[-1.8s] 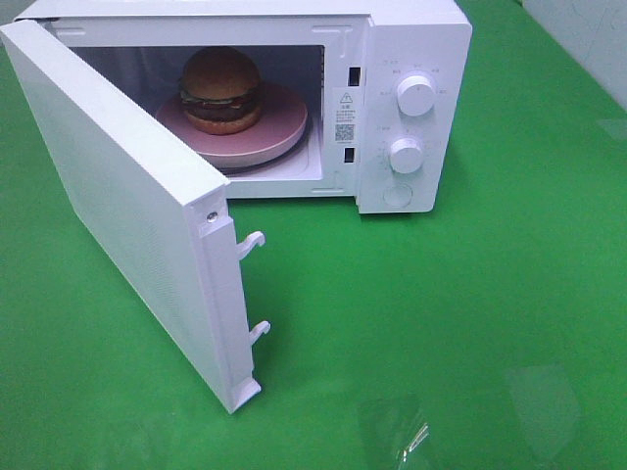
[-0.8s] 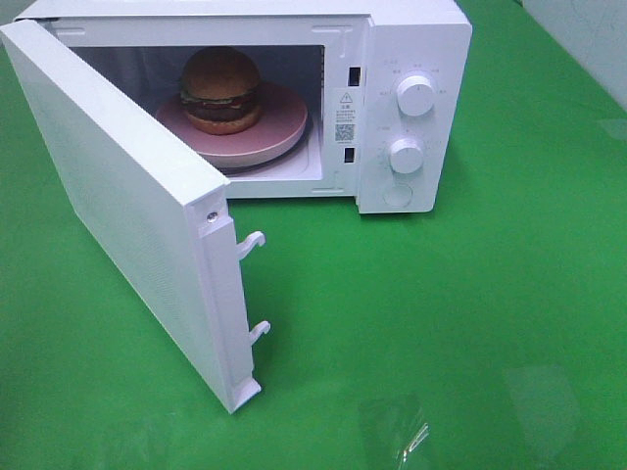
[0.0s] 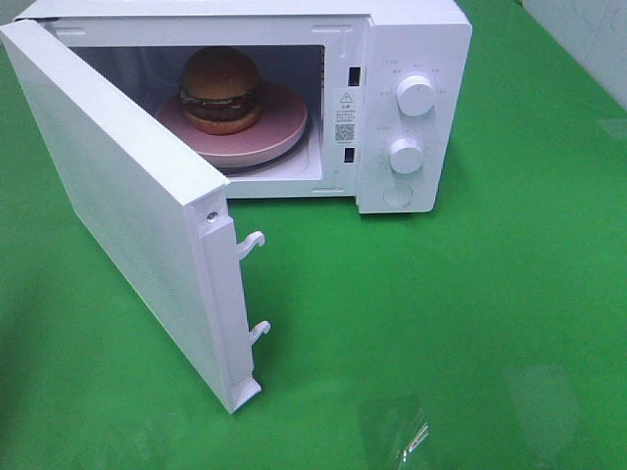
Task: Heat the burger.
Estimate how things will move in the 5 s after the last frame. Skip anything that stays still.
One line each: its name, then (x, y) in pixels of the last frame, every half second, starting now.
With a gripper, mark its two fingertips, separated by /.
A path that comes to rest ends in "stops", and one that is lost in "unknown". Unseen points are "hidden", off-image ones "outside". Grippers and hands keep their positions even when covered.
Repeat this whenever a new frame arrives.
white microwave door: (141, 207) (141, 207) (141, 207) (146, 203) (151, 199) (183, 172) (200, 142) (203, 125) (202, 121) stops
left gripper: outside outside outside outside (94, 170)/(98, 179) (158, 164)/(162, 172) (217, 137)/(221, 144) (262, 109)/(266, 115) (293, 110)/(299, 116) (293, 118)/(299, 123) (293, 126)/(299, 131)

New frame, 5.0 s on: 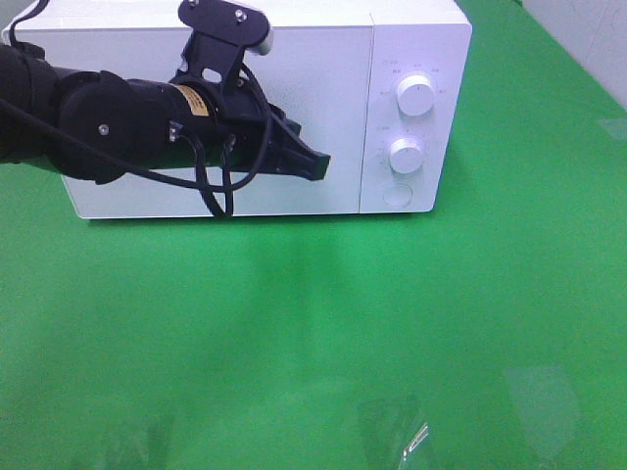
left gripper: (293, 126)/(299, 131) (340, 246)/(348, 253) (253, 359)/(264, 362) (114, 297)/(123, 293) outside outside outside outside outside outside outside

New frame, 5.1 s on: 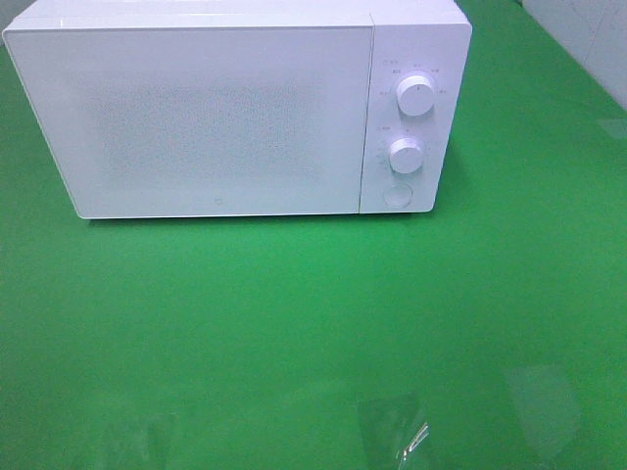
right gripper: outside outside outside outside outside outside outside (547, 142)/(618, 143) (464, 154)/(571, 154) (413, 138)/(519, 138) (404, 158)/(505, 158)

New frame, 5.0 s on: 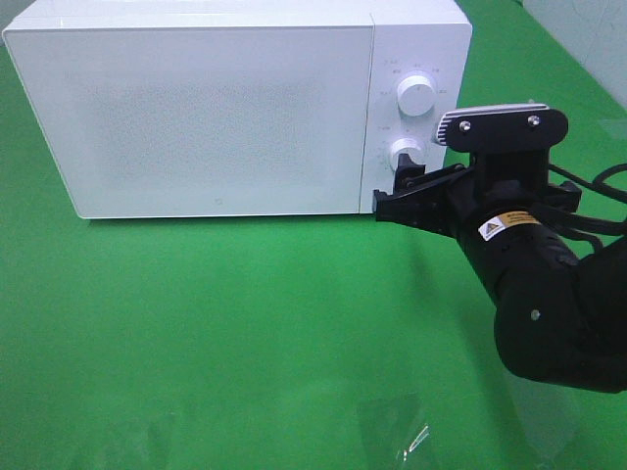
right gripper: (404, 158)/(505, 158) (373, 150)/(464, 150) (366, 150)/(452, 150) (367, 144)/(448, 144) (377, 148)/(437, 150) (386, 151)/(426, 155) (394, 147)/(417, 164) (404, 141)/(407, 172) (401, 138)/(407, 181) (397, 137)/(411, 184) (392, 138)/(412, 180)

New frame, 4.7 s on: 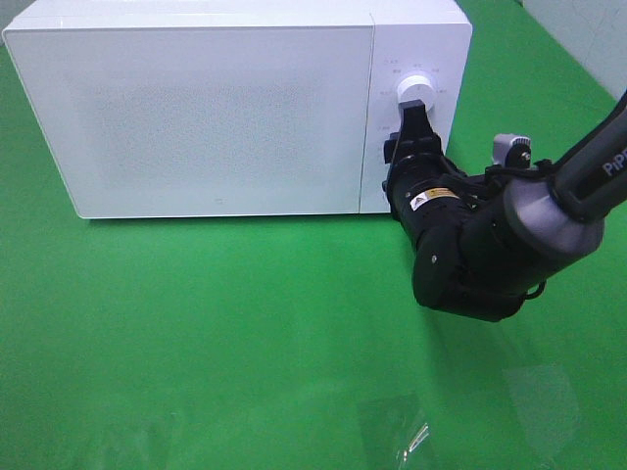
right gripper: (396, 137)/(412, 183) (390, 139)/(412, 178) (393, 159)/(411, 180) (399, 190)/(410, 187) (472, 218)/(471, 204) outside outside outside outside outside outside

